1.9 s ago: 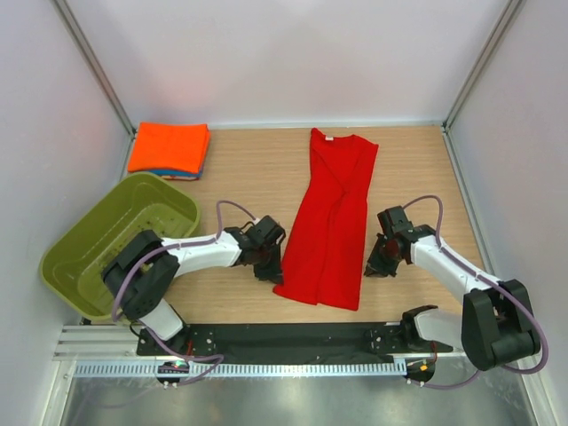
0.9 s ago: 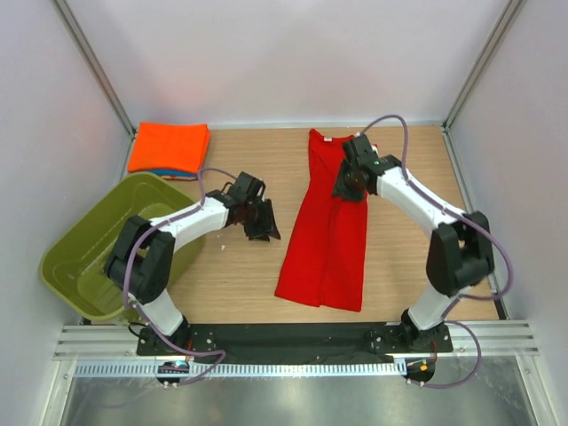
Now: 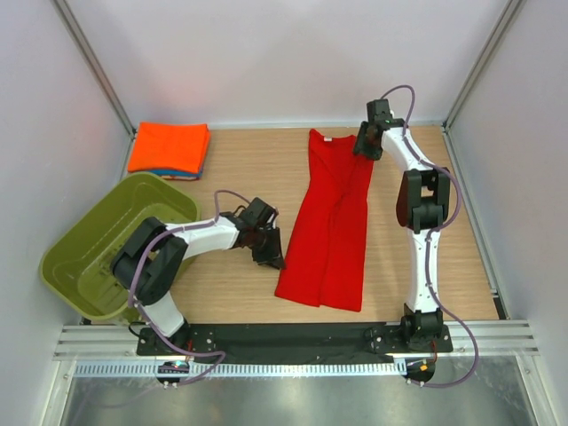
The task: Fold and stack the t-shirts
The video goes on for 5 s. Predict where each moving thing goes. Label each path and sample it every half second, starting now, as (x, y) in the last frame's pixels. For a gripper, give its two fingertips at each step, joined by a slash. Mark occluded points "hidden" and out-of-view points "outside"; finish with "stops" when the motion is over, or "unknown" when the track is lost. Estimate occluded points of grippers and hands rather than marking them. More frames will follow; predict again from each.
robot's left gripper: (280, 267)/(284, 267) (285, 270)/(285, 270) (287, 272)/(287, 272) (288, 273)/(288, 273) (287, 275)/(287, 275) (285, 276)/(285, 276) (286, 277)/(286, 277) (287, 277)/(287, 277) (285, 265)/(290, 264) (284, 184)/(289, 182) (301, 179)/(306, 177)
robot's right gripper: (354, 156)/(365, 159) (346, 161)/(356, 164) (348, 163)/(348, 163) (331, 161)/(331, 161) (335, 166)/(343, 167) (363, 146)/(372, 150) (360, 150)/(362, 151) (362, 142)/(363, 143) (369, 143)/(380, 149) (322, 231)/(334, 233) (315, 255)/(326, 256)

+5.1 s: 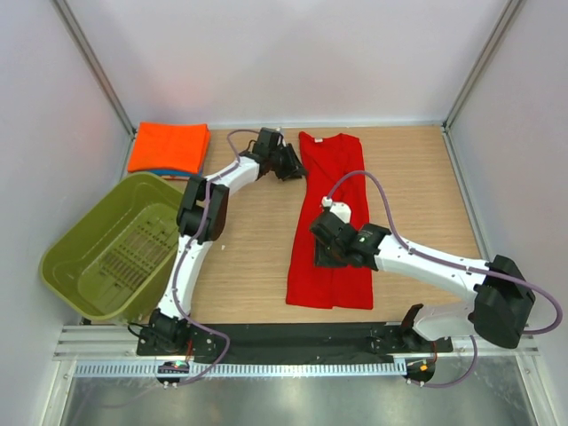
robot's left gripper: (302, 176)/(307, 173) (307, 169)/(310, 167) (308, 168)/(308, 168) (305, 168)/(305, 168) (300, 167)/(300, 167) (295, 166)/(295, 166) (287, 167)/(287, 167) (280, 173)/(284, 171) (280, 175)/(283, 173) (286, 175)/(286, 175) (284, 172)/(284, 172)
robot's right gripper: (316, 260)/(326, 260) (296, 282)/(309, 280) (283, 295)/(295, 292) (300, 300)/(300, 300) (307, 301)/(307, 301) (311, 306)/(311, 306) (310, 306)/(310, 306) (308, 307)/(308, 307) stops

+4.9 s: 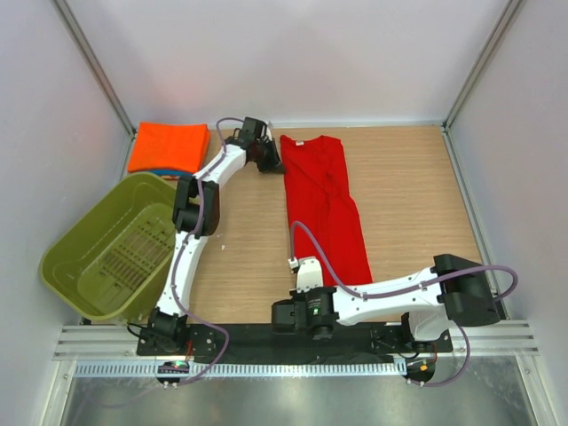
red t-shirt: (325, 227) (323, 227) (323, 227) (323, 227) (323, 227) (323, 227) (323, 227) (323, 227) (323, 227) (316, 221) (314, 218)
robot's left gripper: (284, 172)/(284, 172) (280, 173)/(281, 173) (274, 170)/(274, 169) (264, 198)/(271, 195) (280, 214)/(289, 210) (281, 196)/(290, 192) (279, 195)/(287, 192) (285, 191)/(285, 191) (284, 190)/(284, 190) (279, 181)/(280, 181) (263, 199)/(270, 196)
robot's right gripper: (309, 310)/(309, 310) (298, 314)/(305, 312) (303, 301)/(308, 300) (319, 248)/(327, 248) (343, 266)/(350, 266) (333, 285)/(340, 285) (332, 294)/(337, 294) (334, 297)/(334, 297) (332, 302)/(332, 302) (320, 303)/(324, 302) (333, 192)/(341, 195)

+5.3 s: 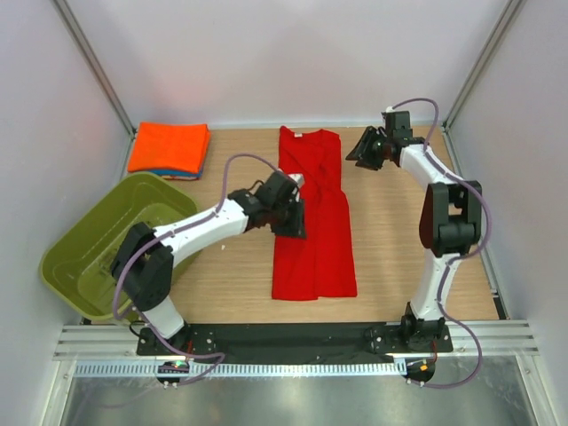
robot's left gripper: (297, 235)/(304, 235) (331, 267)/(338, 270) (341, 271)/(352, 278) (340, 280)/(349, 286) (339, 285)/(348, 289) (339, 286)/(350, 291) (325, 251)/(339, 256) (252, 269)/(266, 269) (259, 285)/(272, 284) (273, 293)/(273, 293) (273, 299)/(276, 298)
robot's right gripper: (346, 159)/(355, 164) (340, 147)/(347, 152) (338, 144)/(342, 148) (337, 145)/(338, 145) (341, 141)/(341, 141) (344, 139)/(344, 140) (361, 148)/(370, 155) (330, 230)/(340, 232) (338, 280)/(349, 281) (349, 294)/(361, 298) (347, 291)/(358, 294)

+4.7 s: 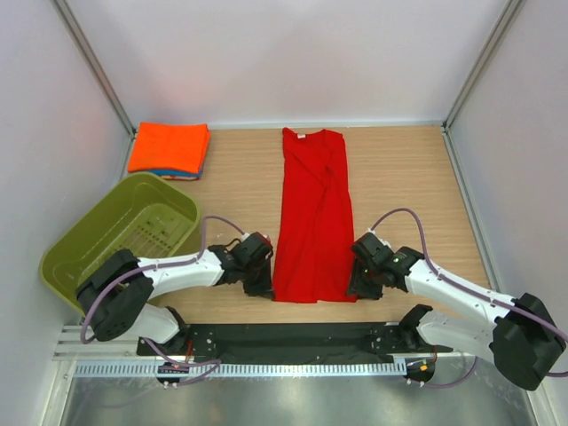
robot's left gripper: (274, 296)/(274, 296) (265, 299)/(276, 297) (260, 298)/(272, 296) (257, 294)/(270, 293) (263, 288)/(275, 288) stops
robot's right gripper: (347, 294)/(357, 297) (336, 258)/(352, 261) (318, 166)/(327, 168) (321, 153)/(330, 154) (324, 154)/(332, 155) (322, 148)/(328, 148) (322, 148)/(329, 149) (323, 149)/(329, 150) (321, 151)/(321, 151) (303, 162)/(303, 162) (294, 167)/(294, 167)

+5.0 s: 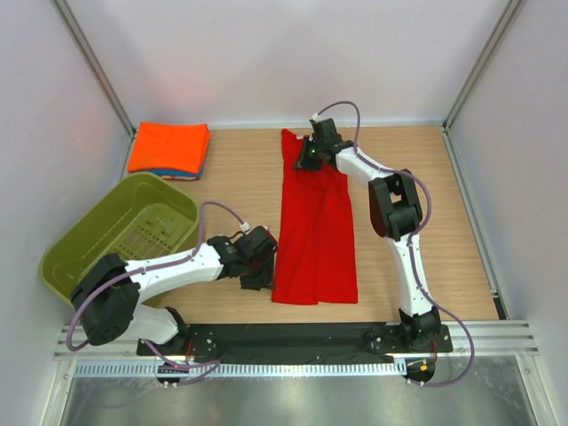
robot's left gripper: (261, 288)/(274, 287) (262, 288)/(274, 287) (262, 288)/(274, 287) (261, 289)/(273, 288) (261, 289)/(273, 288) (262, 290)/(274, 289) (263, 291)/(277, 290) (268, 296)/(282, 294) (270, 296)/(282, 294) (277, 296)/(277, 296) (279, 303)/(279, 303)
robot's right gripper: (294, 168)/(294, 168) (291, 174)/(291, 174) (294, 174)/(294, 174) (294, 182)/(294, 182) (310, 181)/(310, 181) (315, 180)/(316, 181) (331, 191)/(342, 197) (352, 283)/(368, 290) (351, 299)/(363, 305) (357, 301)/(357, 301) (362, 301)/(362, 301)

